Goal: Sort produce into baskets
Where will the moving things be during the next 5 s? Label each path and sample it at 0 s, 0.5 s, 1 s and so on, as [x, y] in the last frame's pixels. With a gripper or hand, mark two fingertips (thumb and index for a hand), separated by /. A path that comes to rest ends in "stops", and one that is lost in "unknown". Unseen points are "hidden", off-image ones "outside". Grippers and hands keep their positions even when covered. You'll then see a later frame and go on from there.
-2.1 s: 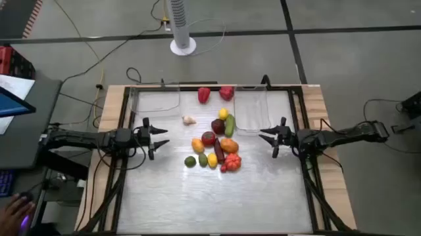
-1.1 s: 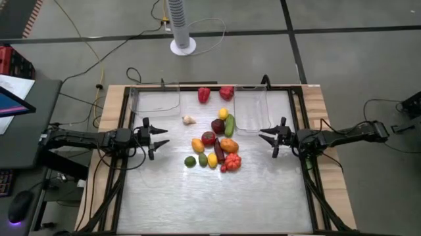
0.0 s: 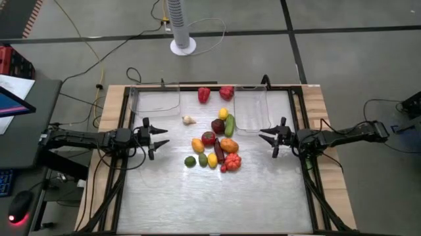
green lime: [190, 161] [190, 161] [190, 161] [190, 161] [190, 161] [190, 161] [190, 161] [189, 157] [182, 134] [172, 102] [166, 100]
robot's left gripper: [168, 132]/[169, 140] [168, 130]/[169, 139] [169, 133]/[170, 141] [168, 130]/[169, 139] [182, 137]/[182, 145] [191, 152]/[190, 163] [191, 155]/[193, 167] [190, 154]/[192, 162] [180, 125]/[184, 131] [170, 100]/[175, 104] [163, 96]/[168, 101]
robot's right gripper: [259, 135]/[260, 130] [259, 135]/[260, 130] [259, 135]/[260, 130] [259, 133]/[260, 128] [261, 129]/[262, 125] [251, 141]/[253, 130] [239, 147]/[242, 132] [227, 147]/[229, 132] [228, 141]/[230, 128] [228, 140]/[230, 128] [225, 140]/[225, 126]

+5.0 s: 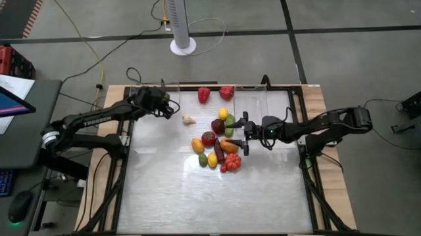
green lime: [166, 100] [169, 96] [174, 94] stops
yellow-orange mango: [197, 146] [197, 146] [197, 146] [197, 146] hidden hidden hidden [178, 149] hidden hidden hidden
robot's left gripper: [163, 96]/[168, 101] [167, 93]/[175, 102] [193, 134]/[196, 145] [199, 140]/[199, 150] [195, 140]/[194, 149] [189, 132]/[192, 142] [182, 134]/[187, 145] [175, 133]/[183, 142] [174, 139]/[182, 148] [174, 141]/[181, 150] [174, 137]/[179, 143]

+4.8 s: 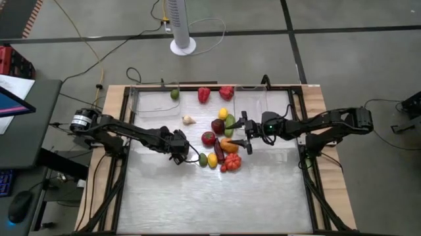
yellow-orange mango: hidden [162, 99] [164, 99] [156, 97] [152, 98] [152, 98] [151, 97] hidden [152, 98] stops
white garlic bulb: [189, 120] [189, 120] [189, 120] hidden hidden hidden hidden hidden [227, 108] [235, 113] [246, 119]
robot's left gripper: [175, 142]/[179, 148] [165, 112]/[172, 117] [155, 92]/[166, 99] [183, 107]/[189, 118] [191, 115]/[190, 126] [188, 115]/[186, 125] [187, 118]/[186, 124] [188, 107]/[189, 114] [220, 106]/[222, 112] [240, 107]/[242, 114] [232, 105]/[234, 117]
robot's right gripper: [227, 142]/[226, 128] [227, 142]/[226, 128] [227, 142]/[226, 128] [227, 141]/[226, 127] [228, 141]/[227, 127] [230, 140]/[229, 127] [230, 140]/[229, 126] [230, 139]/[229, 125] [242, 131]/[242, 117] [246, 132]/[247, 118] [246, 135]/[247, 121]

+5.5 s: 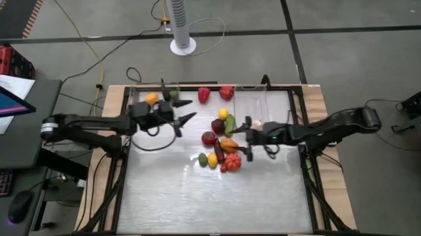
round red pomegranate: [209, 138] [209, 138] [208, 138] [207, 138] [182, 117] [166, 99] [158, 103] [158, 106] [167, 106] [173, 106] [173, 106]
hand on the right: outside outside outside outside outside outside outside [201, 231]/[202, 214] [213, 226]/[216, 209] [217, 229]/[222, 218] [214, 231]/[220, 221]
robot's left gripper: [192, 102]/[196, 113] [176, 102]/[180, 114] [166, 106]/[168, 118] [163, 108]/[165, 120] [159, 104]/[163, 115] stops
robot's right gripper: [228, 146]/[228, 132] [208, 148]/[208, 131] [208, 144]/[208, 129] [204, 141]/[204, 128] [179, 124]/[180, 109] [163, 105]/[166, 90] [167, 98]/[170, 83] [190, 89]/[194, 75] [199, 96]/[204, 83] [203, 106]/[207, 96] [197, 118]/[197, 106]

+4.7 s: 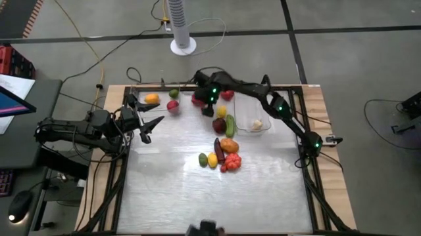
red bell pepper: [199, 100] [199, 99] [197, 102] [191, 114] [186, 117] [184, 117] [184, 117] [184, 117] [188, 120] [200, 120] [225, 117]
hand on the right: [214, 235]/[220, 229] [214, 229]/[219, 217] [214, 226]/[218, 210] outside outside outside outside outside outside outside outside
robot's right gripper: [203, 117]/[205, 107] [194, 107]/[196, 95] [198, 105]/[201, 92] [197, 123]/[196, 110] [192, 127]/[193, 112] [182, 123]/[184, 109] [182, 123]/[184, 111] [184, 121]/[186, 113] [188, 122]/[188, 116] [201, 122]/[201, 115] [225, 116]/[226, 110]

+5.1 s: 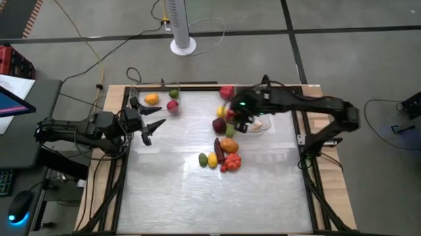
red bell pepper: [232, 117] [248, 120] [243, 116] stops
orange-brown potato: [229, 146] [229, 146] [229, 146] [229, 146] [229, 146] [229, 146] [229, 146] [232, 144] [238, 143] stops
robot's right gripper: [233, 116]/[235, 109] [243, 116]/[249, 106] [224, 144]/[227, 130] [226, 150]/[228, 137] [226, 150]/[227, 139] [224, 149]/[225, 140] [225, 152]/[225, 141] [227, 151]/[226, 136] [230, 149]/[229, 133] [236, 149]/[235, 134] [238, 150]/[235, 138]

